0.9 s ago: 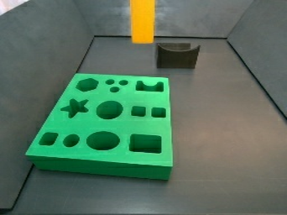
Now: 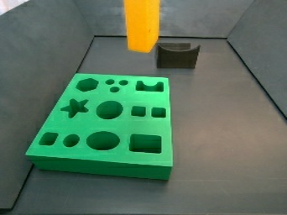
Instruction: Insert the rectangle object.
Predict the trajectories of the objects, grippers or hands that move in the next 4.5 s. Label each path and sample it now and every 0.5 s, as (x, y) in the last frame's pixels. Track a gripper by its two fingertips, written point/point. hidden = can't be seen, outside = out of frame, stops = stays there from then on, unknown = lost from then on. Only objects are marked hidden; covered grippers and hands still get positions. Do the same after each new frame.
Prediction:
orange rectangular block: (142, 10) (149, 23) (156, 36) (161, 47) (160, 51) (159, 61) (152, 83) (150, 94) (148, 106) (146, 113)
white robot gripper: outside outside outside (173, 22)/(153, 17) (165, 29)/(158, 22) (163, 43)/(159, 35) (156, 70)/(153, 61) (154, 80)/(152, 70) (152, 90)/(150, 80) (150, 96)/(149, 86)

